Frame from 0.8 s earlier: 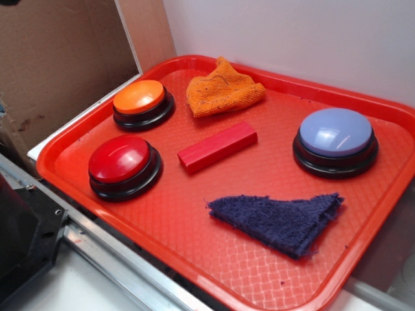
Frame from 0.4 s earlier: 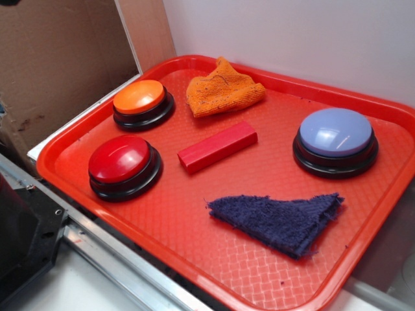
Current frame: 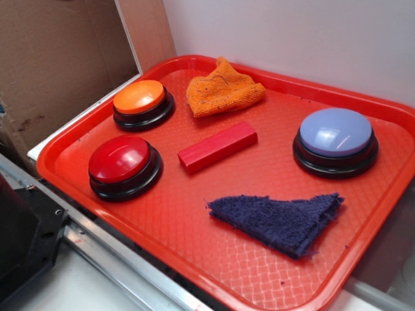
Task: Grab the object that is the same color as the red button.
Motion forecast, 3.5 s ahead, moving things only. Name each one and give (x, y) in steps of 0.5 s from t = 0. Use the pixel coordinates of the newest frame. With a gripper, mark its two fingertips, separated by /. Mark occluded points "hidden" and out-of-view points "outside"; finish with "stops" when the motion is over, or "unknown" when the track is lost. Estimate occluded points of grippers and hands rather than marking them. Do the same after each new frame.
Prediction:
red rectangular block: (218, 147) (218, 147) (218, 147) (218, 147) (218, 147) (218, 149) (220, 150) (200, 103)
robot's right gripper: outside (158, 10)/(190, 24) (159, 40)/(187, 64) (157, 119)/(178, 153) (171, 117)/(198, 137) (197, 154)/(222, 178) (200, 163)/(220, 183) (165, 98)/(191, 110)

